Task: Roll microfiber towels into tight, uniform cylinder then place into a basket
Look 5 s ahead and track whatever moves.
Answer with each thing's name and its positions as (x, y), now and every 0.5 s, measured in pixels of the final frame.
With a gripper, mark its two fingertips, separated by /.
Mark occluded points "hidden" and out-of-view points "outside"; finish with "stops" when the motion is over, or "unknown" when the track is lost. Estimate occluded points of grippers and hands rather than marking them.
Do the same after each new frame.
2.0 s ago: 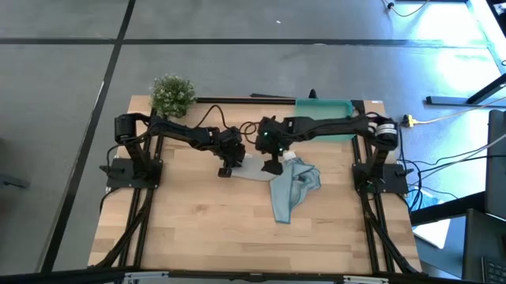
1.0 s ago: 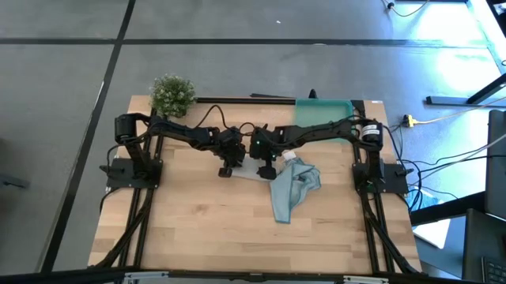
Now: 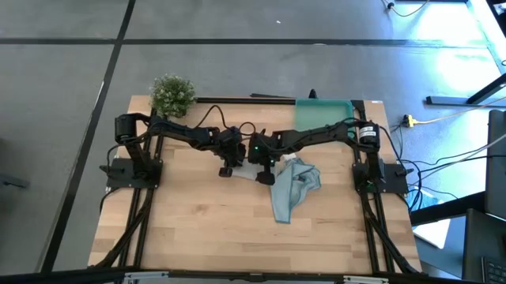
grey microfiber towel: (256, 167) (256, 167) (256, 167) (257, 167) (258, 166) (258, 166) (258, 166) (259, 162) (260, 154) (266, 129) (295, 103)
robot's left gripper: (243, 161)/(242, 165) (243, 161)/(242, 165) (243, 161)/(242, 165) (244, 161)/(243, 165) (244, 159)/(243, 163) (244, 160)/(244, 164) (245, 159)/(244, 163) (245, 157)/(244, 161) (233, 141)/(233, 145) (221, 131)/(222, 135) (221, 131)/(222, 135)
robot's right gripper: (256, 181)/(256, 164) (254, 181)/(254, 164) (255, 180)/(255, 162) (255, 175)/(256, 167) (255, 171)/(255, 169) (255, 170)/(255, 168) (254, 170)/(255, 168) (254, 169)/(254, 167) (257, 156)/(257, 154) (263, 131)/(263, 128) (291, 107)/(292, 105)

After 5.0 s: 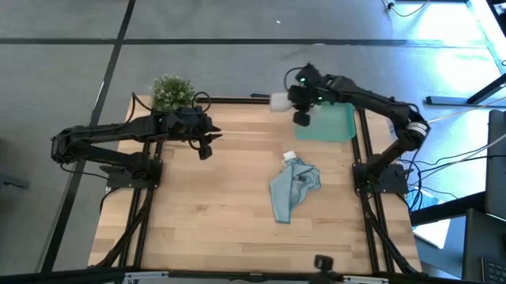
grey microfiber towel: (295, 103) (315, 105) (322, 109) (322, 119) (322, 129) stops
robot's right gripper: (291, 107)/(292, 105) (314, 108)/(315, 106) (320, 108)/(321, 106) (320, 120)/(320, 118) (320, 135)/(320, 133) (319, 135)/(319, 132) (319, 136)/(319, 129) (319, 137)/(319, 128) (323, 131)/(323, 123) (307, 152)/(304, 144) (302, 177)/(300, 169)

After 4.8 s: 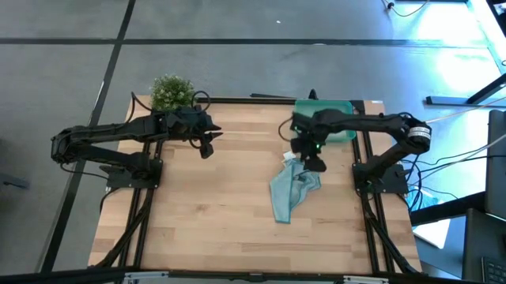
blue microfiber towel: (293, 186) (291, 186) (285, 176) (279, 169) stops
robot's right gripper: (304, 170)/(301, 162) (289, 178)/(287, 169) (270, 164)/(268, 153) (253, 152)/(252, 141) (272, 139)/(276, 132) (266, 146)/(270, 139) (266, 141)/(267, 139) (252, 135)/(252, 134) (274, 166)/(274, 166) (269, 186)/(269, 185) (271, 193)/(269, 188)

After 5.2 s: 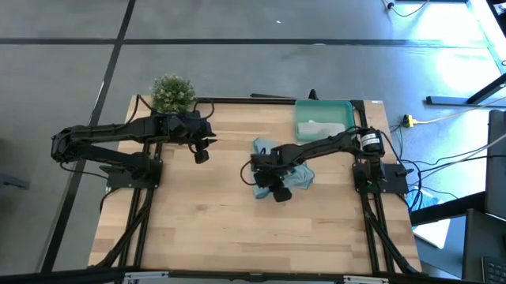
blue microfiber towel: (277, 169) (277, 169) (277, 166) (266, 164) (258, 163) stops
robot's left gripper: (216, 136)/(217, 140) (216, 136)/(217, 140) (216, 139)/(217, 143) (215, 145)/(215, 149) (212, 146)/(213, 150) (206, 156)/(208, 159) (210, 167)/(211, 171) (209, 166)/(210, 170) (212, 168)/(213, 171) (212, 170)/(213, 172) (216, 167)/(216, 168)
robot's right gripper: (270, 191)/(268, 186) (259, 184)/(259, 183) (239, 163)/(239, 163) (221, 154)/(221, 154) (219, 153)/(219, 149) (225, 134)/(226, 125) (224, 137)/(225, 128) (224, 137)/(225, 128) (225, 137)/(225, 129) (225, 137)/(225, 129) (235, 149)/(231, 141)

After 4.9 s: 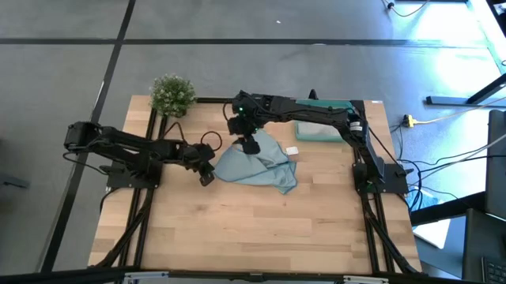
blue microfiber towel: (258, 163) (259, 163) (260, 163) (260, 164) (261, 164) (255, 164) (243, 167) stops
robot's left gripper: (214, 169)/(214, 169) (216, 164)/(216, 164) (220, 161)/(220, 161) (222, 163)/(222, 163) (224, 159)/(224, 159) (212, 162)/(212, 162) (201, 168)/(201, 168) stops
robot's right gripper: (233, 144)/(231, 135) (234, 155)/(230, 147) (230, 156)/(225, 147) (228, 159)/(224, 151) (228, 161)/(223, 153) (229, 154)/(225, 146) (236, 142)/(237, 135) (229, 141)/(230, 133) stops

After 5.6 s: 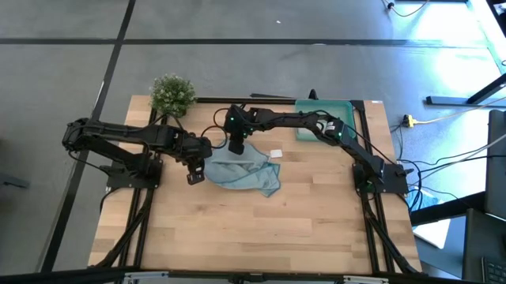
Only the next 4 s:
blue microfiber towel: (240, 168) (234, 153) (227, 139) (230, 112) (234, 93) (235, 94) (236, 125) (237, 148) (239, 155)
robot's left gripper: (203, 164)/(203, 164) (197, 159)/(197, 159) (181, 142)/(181, 142) (178, 110)/(178, 110) (185, 71)/(185, 71) (193, 69)/(193, 69) (194, 117)/(194, 117) (191, 162)/(191, 162) (193, 174)/(193, 174)
robot's right gripper: (230, 140)/(231, 135) (228, 129)/(229, 129) (234, 101)/(234, 101) (251, 76)/(251, 76) (262, 59)/(262, 59) (270, 68)/(270, 68) (271, 117)/(271, 117) (279, 156)/(279, 156) (272, 163)/(272, 163)

